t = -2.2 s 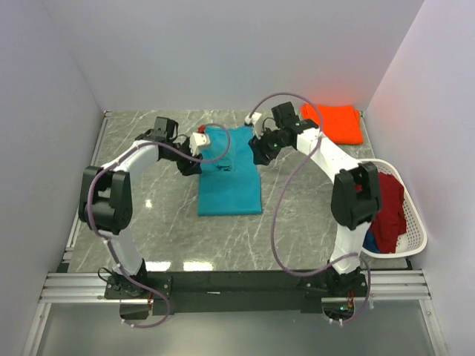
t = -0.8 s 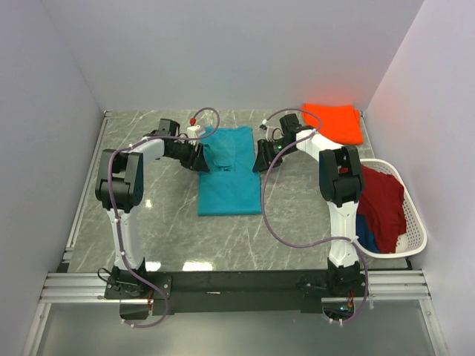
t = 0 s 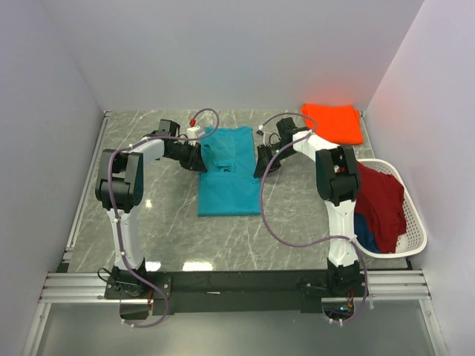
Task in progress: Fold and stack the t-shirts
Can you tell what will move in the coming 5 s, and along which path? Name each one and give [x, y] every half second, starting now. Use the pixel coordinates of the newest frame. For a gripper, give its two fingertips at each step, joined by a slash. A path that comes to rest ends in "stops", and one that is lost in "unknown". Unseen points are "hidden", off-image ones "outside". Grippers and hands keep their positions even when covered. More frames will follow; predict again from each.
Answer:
robot's left gripper: [207, 171]/[208, 171] [205, 175]/[205, 175] [200, 169]/[200, 169] [200, 168]/[200, 168] [189, 159]/[196, 161] [202, 188]/[205, 188] [225, 206]/[227, 205] [216, 208]/[218, 206] [205, 210]/[207, 208] [191, 192]/[196, 194] [194, 208]/[196, 221]
robot's right gripper: [254, 177]/[254, 177] [250, 174]/[250, 174] [249, 169]/[249, 169] [250, 168]/[250, 168] [249, 163]/[256, 161] [250, 188]/[252, 188] [233, 205]/[234, 206] [240, 208]/[241, 208] [252, 211]/[254, 212] [265, 189]/[271, 188] [272, 205]/[274, 193]

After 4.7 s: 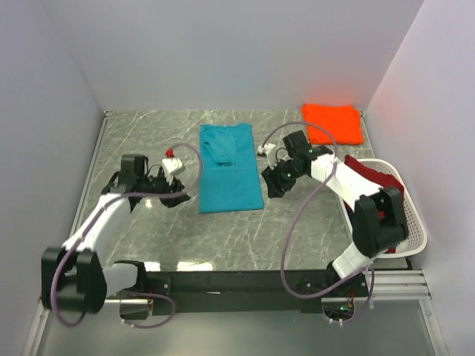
teal t-shirt: [228, 168] [228, 168] [228, 168] [228, 168] [227, 163] [229, 172] [233, 195] [233, 204] [231, 211] [230, 221] [231, 223]
robot's left gripper: [185, 188]/[190, 198] [202, 213]/[202, 222] [202, 211]/[202, 219] [205, 208]/[205, 214] [205, 205]/[205, 205] [204, 193]/[204, 193] [203, 228]/[203, 228] [205, 186]/[205, 186] [206, 187]/[206, 187] [199, 206]/[204, 207] [214, 193]/[215, 205]
robot's right gripper: [270, 196]/[276, 188] [262, 211]/[261, 200] [261, 212]/[259, 203] [259, 209]/[259, 203] [259, 204]/[259, 204] [260, 191]/[260, 191] [269, 224]/[269, 224] [259, 190]/[259, 190] [255, 191]/[255, 191] [258, 217]/[258, 212] [243, 185]/[245, 185]

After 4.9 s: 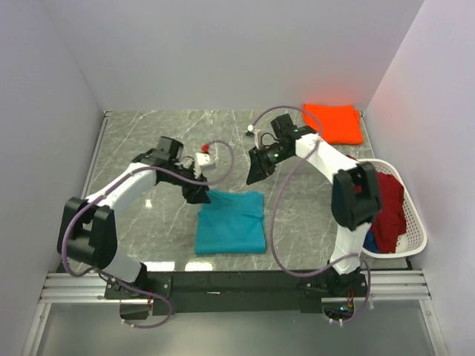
robot's left gripper: [209, 190]/[211, 202] [225, 200]/[225, 212] [230, 210]/[229, 216] [230, 216]/[230, 216] [232, 208]/[232, 208] [234, 192]/[234, 192] [234, 186]/[234, 186] [230, 193]/[230, 193] [233, 192]/[233, 192] [224, 168]/[226, 177] [204, 182]/[209, 184]
robot's right gripper: [246, 184]/[248, 182] [236, 188]/[237, 189] [235, 190]/[236, 191] [230, 197]/[231, 198] [229, 202]/[229, 203] [229, 203]/[229, 204] [229, 203]/[230, 204] [229, 199]/[231, 200] [233, 178]/[240, 177] [260, 173]/[268, 174] [261, 189]/[268, 190]

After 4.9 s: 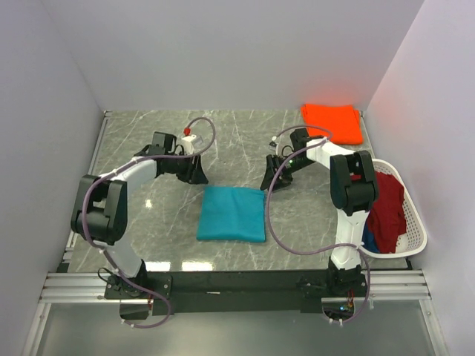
teal t-shirt: [232, 214] [232, 214] [232, 214] [231, 205] [231, 197] [231, 197] [232, 196] [233, 195] [235, 193] [240, 191] [243, 191]
robot's left gripper: [203, 180]/[208, 182] [207, 187]/[212, 187] [205, 191]/[210, 191] [201, 183]/[201, 183] [196, 171]/[199, 170] [226, 207]/[226, 207] [218, 213]/[218, 213] [217, 205]/[217, 205] [221, 219]/[221, 219] [210, 217]/[210, 217] [234, 195]/[234, 195]
robot's right gripper: [261, 189]/[268, 191] [259, 189]/[265, 191] [259, 192]/[261, 193] [261, 179]/[261, 179] [259, 162]/[263, 163] [232, 209]/[232, 209] [238, 215]/[238, 215] [243, 205]/[244, 205] [234, 227]/[236, 228] [250, 224]/[252, 224] [251, 203]/[252, 203]

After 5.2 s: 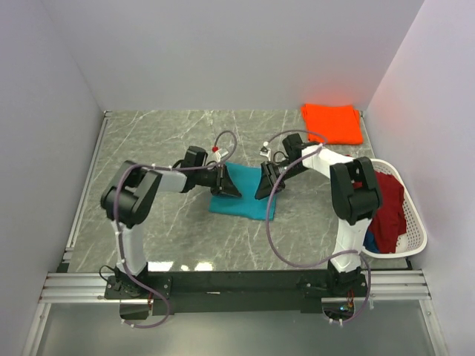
robot's left gripper: [240, 196]/[241, 196] [225, 201]/[225, 201] [233, 164]/[233, 164] [222, 169]/[223, 168] [209, 150]/[220, 151] [237, 205]/[241, 217] [266, 220]/[265, 227] [270, 214]/[270, 222] [267, 204]/[267, 204] [271, 203]/[271, 203] [272, 200]/[272, 200]
robot's right gripper: [255, 198]/[257, 199] [262, 200]/[265, 201] [254, 170]/[256, 171] [269, 166]/[271, 168] [281, 147]/[293, 150] [280, 187]/[292, 194] [281, 186]/[291, 196] [279, 186]/[289, 197] [275, 190]/[285, 203] [267, 185]/[274, 199] [259, 183]/[264, 194]

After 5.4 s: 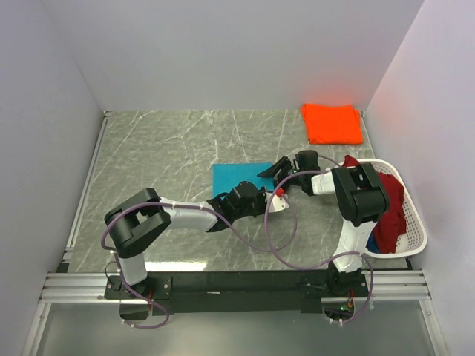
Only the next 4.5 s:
teal t-shirt: [243, 185] [243, 184] [249, 176] [268, 158] [288, 141] [298, 124] [303, 113] [307, 112] [314, 112] [320, 114]
robot's left gripper: [273, 199]/[273, 199] [274, 198]/[274, 198] [255, 183]/[260, 196] [228, 187]/[239, 208] [221, 196]/[233, 217] [220, 198]/[232, 219] stops
robot's right gripper: [258, 176]/[263, 186] [257, 172]/[261, 179] [260, 166]/[260, 166] [273, 138]/[273, 138] [294, 122]/[294, 122] [300, 105]/[300, 105] [303, 94]/[303, 94] [308, 94]/[308, 94] [319, 91]/[319, 91] [325, 92]/[325, 92]

